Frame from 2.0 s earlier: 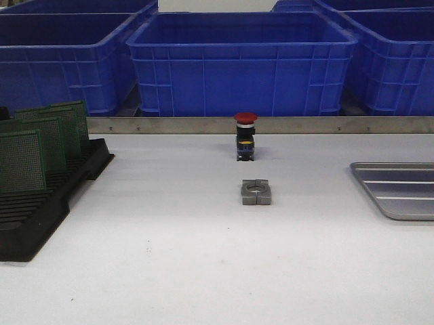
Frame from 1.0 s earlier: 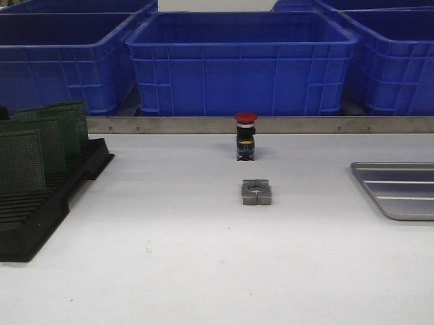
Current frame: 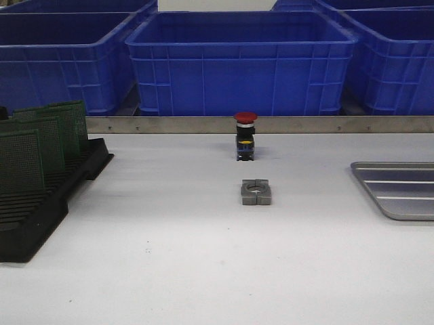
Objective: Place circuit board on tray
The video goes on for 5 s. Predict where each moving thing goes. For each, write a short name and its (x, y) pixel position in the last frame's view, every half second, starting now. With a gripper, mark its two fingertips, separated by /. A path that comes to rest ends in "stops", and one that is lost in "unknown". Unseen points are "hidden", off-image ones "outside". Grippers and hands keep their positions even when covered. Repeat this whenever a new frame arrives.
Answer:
green perforated circuit board: (20, 162) (20, 162) (17, 163) (23, 151) (96, 100) (241, 100) (287, 124) (296, 129) stops
robot's left gripper: outside (14, 101)/(4, 123) (27, 152)/(18, 167) (17, 154)/(16, 155) (99, 84)/(99, 84) (266, 97)/(266, 97) (306, 119)/(306, 119) stops
robot's right gripper: outside outside outside outside outside outside outside outside outside (370, 161)/(389, 143) (316, 145)/(333, 135)

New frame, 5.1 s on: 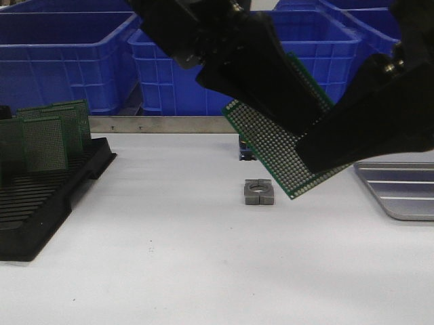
green perforated circuit board: (296, 127) (296, 126) (386, 113) (421, 163) (400, 193) stops
green perforated circuit board: (44, 145) (44, 145) (44, 145) (44, 145) (44, 145) (44, 145) (44, 145) (39, 145) (60, 136) (121, 112) (183, 87)
robot's left gripper: (306, 119)/(306, 119) (298, 111)/(297, 120) (224, 68)/(218, 77) (208, 79)/(198, 91) (138, 98)/(125, 116) (43, 82)/(36, 98) (44, 109)/(40, 125) (36, 137)/(33, 142) (26, 129)/(25, 129) (85, 61)/(85, 61) (184, 59)/(184, 59)
robot's right gripper: (317, 143)/(324, 139) (317, 144)/(318, 144) (427, 127)/(427, 128) (433, 170)/(433, 170) (411, 144)/outside (412, 138)/outside (411, 139)/outside (411, 139)/outside (415, 110)/outside (358, 23)/(383, 25) (277, 56)/(290, 44)

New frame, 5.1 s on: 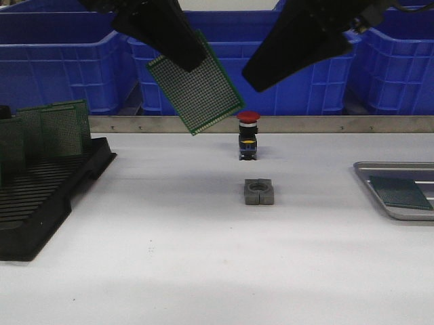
green perforated circuit board: (195, 83) (200, 79) (200, 79) (268, 117) (335, 156) (403, 194) stops
robot's left gripper: (193, 57)/(192, 58) (199, 53)/(199, 54) (200, 52)/(199, 53) (164, 51)/(159, 61) (161, 51)/(156, 61) (160, 52)/(155, 60) (112, 4)/(112, 4) outside outside stops
robot's right gripper: (264, 66)/(277, 53) (221, 96)/(236, 91) (223, 101)/(223, 101) (304, 116)/(305, 116) (414, 171)/(415, 171) outside outside outside outside outside outside

